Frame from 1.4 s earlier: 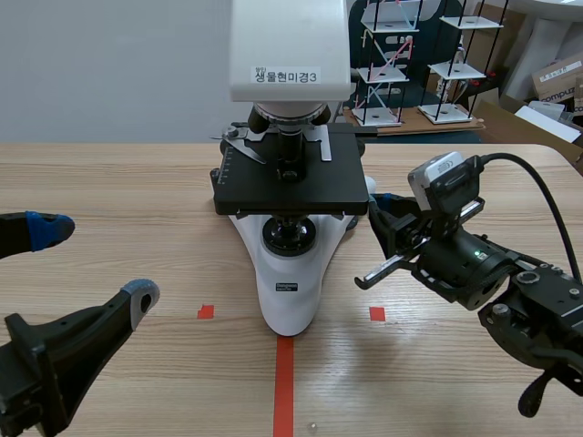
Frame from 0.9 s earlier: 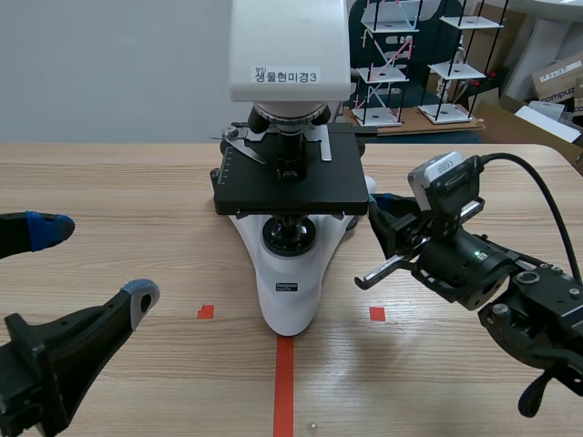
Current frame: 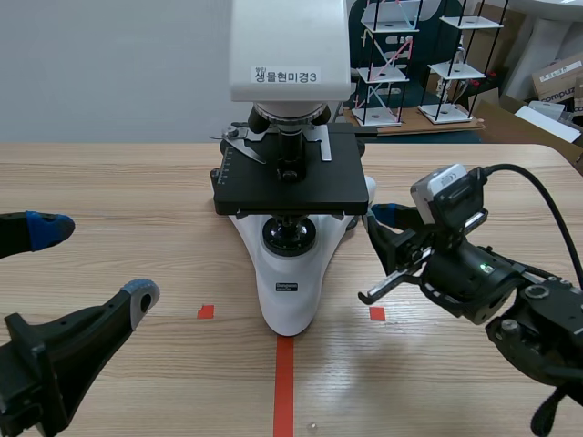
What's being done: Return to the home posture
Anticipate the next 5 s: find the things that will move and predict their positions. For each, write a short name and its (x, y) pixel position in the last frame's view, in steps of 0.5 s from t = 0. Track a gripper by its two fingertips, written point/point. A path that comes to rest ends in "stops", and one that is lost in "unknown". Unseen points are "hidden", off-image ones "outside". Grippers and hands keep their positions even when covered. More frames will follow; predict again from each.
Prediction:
robot's right gripper: (367, 213)/(374, 209) (355, 287)/(417, 236) (389, 324)/(476, 250) (410, 318)/(502, 241) (410, 305)/(505, 227) (413, 288)/(511, 213) (411, 297)/(506, 224) (402, 299)/(495, 220) (417, 280)/(518, 208) stops

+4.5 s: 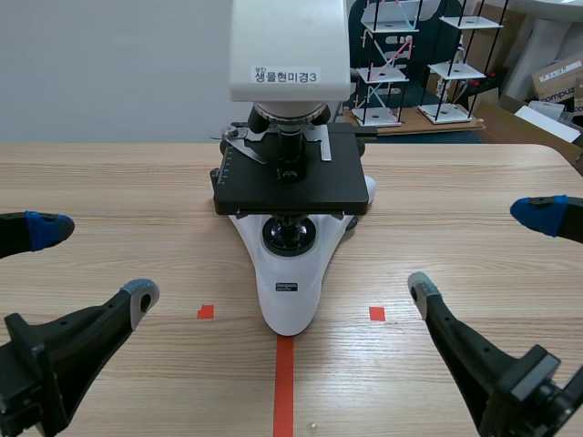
robot's right gripper: (417, 284)/(517, 212) (417, 284)/(517, 213) (411, 295)/(512, 224) (409, 283)/(513, 210) (400, 284)/(503, 201) (414, 267)/(505, 188) (411, 283)/(498, 209) (397, 287)/(480, 216) (380, 272)/(465, 207) (364, 285)/(450, 217) (367, 285)/(454, 217)

